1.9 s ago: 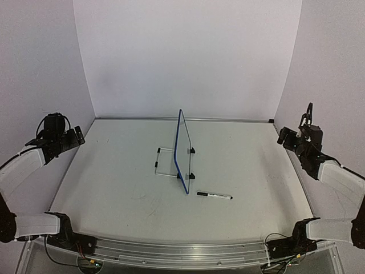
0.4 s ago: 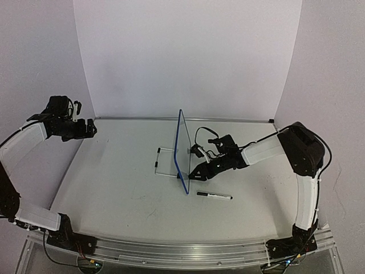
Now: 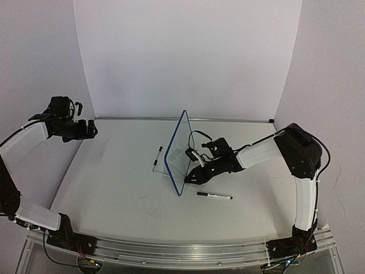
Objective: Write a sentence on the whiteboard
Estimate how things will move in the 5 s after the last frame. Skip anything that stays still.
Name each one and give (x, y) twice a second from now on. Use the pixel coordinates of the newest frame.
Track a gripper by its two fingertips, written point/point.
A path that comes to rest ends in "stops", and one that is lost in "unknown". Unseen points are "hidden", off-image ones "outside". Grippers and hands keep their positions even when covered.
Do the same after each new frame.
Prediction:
blue-framed whiteboard: (179, 153) (176, 153) (175, 154) (182, 155) (186, 153) stops
white marker: (216, 196) (216, 196) (216, 196) (216, 196) (216, 196) (216, 196) (216, 196) (216, 196) (216, 197) (211, 204) (202, 211)
black marker cap: (202, 194) (202, 194) (202, 194) hidden hidden hidden hidden (202, 194) (202, 194) (198, 195) (188, 201)
left gripper: (96, 134)/(97, 131) (97, 134)/(98, 132) (98, 134)/(98, 132) (98, 134)/(99, 132) (98, 134)/(99, 132) (105, 135)/(105, 133) (116, 140)/(117, 138) (128, 154)/(129, 151) (129, 158)/(130, 156) (133, 170)/(134, 167) (148, 187)/(149, 184)
right gripper: (185, 182)/(184, 180) (179, 184)/(178, 181) (174, 186)/(172, 183) (157, 194)/(156, 191) (154, 194)/(152, 191) (171, 194)/(170, 191) (203, 195)/(200, 191) (216, 202)/(213, 196) (213, 202)/(211, 197) (205, 203)/(207, 200) (196, 209)/(198, 206)

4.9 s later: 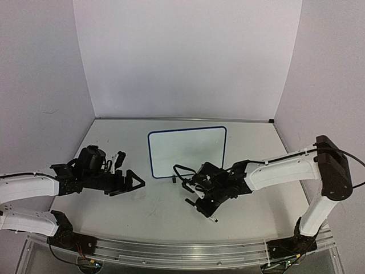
white marker: (203, 211) (197, 209) (192, 206) (189, 199) (186, 181) (187, 174) (188, 175) (188, 175) (189, 175) (191, 176) (193, 178)
black marker cap: (190, 202) (183, 198) (177, 194) (174, 189) (168, 174) (168, 168) (169, 170) (170, 169) (168, 168) (163, 166) (157, 172)
left gripper: (144, 186)/(145, 183) (164, 191)/(166, 187) (179, 195)/(180, 190) (176, 189)/(177, 184) (171, 174)/(171, 169) (169, 168)/(169, 163) (170, 169)/(170, 164) (170, 169)/(170, 164) (168, 168)/(168, 163) (163, 166)/(163, 162) (157, 172)/(158, 168)
right gripper: (197, 210)/(200, 207) (190, 207)/(192, 203) (186, 202)/(186, 199) (187, 194)/(187, 191) (187, 182)/(187, 178) (183, 175)/(184, 171) (181, 177)/(182, 173) (181, 176)/(182, 172) (182, 175)/(184, 171) (188, 177)/(189, 173) (191, 179)/(192, 176)

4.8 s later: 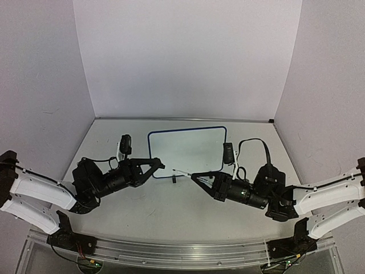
white marker: (193, 177) (192, 180) (192, 183) (191, 185) (192, 177) (193, 162) (183, 155) (175, 152) (168, 148) (164, 145) (162, 143)
black marker cap: (160, 166) (151, 182) (143, 198) (145, 199) stops
left gripper: (160, 166)/(160, 161) (152, 183)/(153, 178) (143, 200)/(147, 195) (142, 203)/(148, 199) (144, 183)/(148, 179) (150, 150)/(152, 147) (152, 148)/(154, 144) (152, 151)/(153, 147) stops
right gripper: (191, 178)/(192, 174) (191, 181)/(191, 178) (190, 185)/(191, 181) (188, 186)/(189, 182) (189, 178)/(190, 175) (190, 162)/(191, 159) (181, 156)/(182, 153) (173, 153)/(174, 150) (166, 149)/(167, 146) (162, 146)/(164, 143) (161, 144)/(162, 141)

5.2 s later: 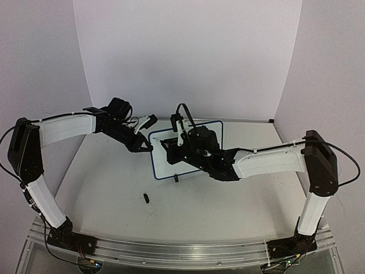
white marker: (161, 143) (163, 142) (165, 142) (164, 142) (163, 144) (164, 148) (168, 155) (169, 151) (168, 147) stops
right gripper: (160, 144)/(161, 140) (162, 144)/(163, 140) (163, 143)/(164, 140) (163, 143)/(164, 140) (162, 145)/(163, 141) (163, 150)/(164, 146) (167, 156)/(168, 153) (167, 153)/(168, 149) (167, 148)/(168, 144) stops

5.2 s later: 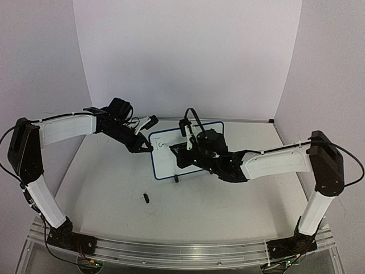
white marker: (171, 147) (173, 146) (175, 145) (174, 146) (174, 146) (174, 145) (175, 143) (176, 140) (176, 140) (176, 147) (179, 151)
right gripper: (169, 148)/(171, 145) (171, 147)/(172, 144) (173, 146)/(174, 143) (173, 147)/(174, 144) (172, 148)/(173, 145) (173, 146)/(174, 143) (174, 144)/(175, 141) (175, 142)/(176, 138) (174, 141)/(176, 138) (174, 148)/(175, 144) (178, 152)/(179, 149)

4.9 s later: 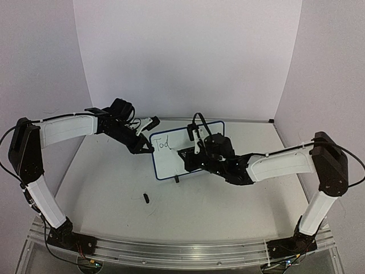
white marker: (179, 152) (181, 145) (180, 144) (179, 146) (180, 146) (181, 145) (183, 146) (185, 145) (184, 144) (184, 145) (186, 148)
right gripper: (177, 154)/(179, 150) (179, 146)/(180, 143) (179, 145)/(180, 142) (178, 147)/(179, 144) (179, 147)/(180, 144) (180, 146)/(181, 143) (181, 147)/(182, 144) (184, 146)/(185, 143) (182, 145)/(183, 142) (182, 146)/(184, 142) (185, 149)/(186, 146)

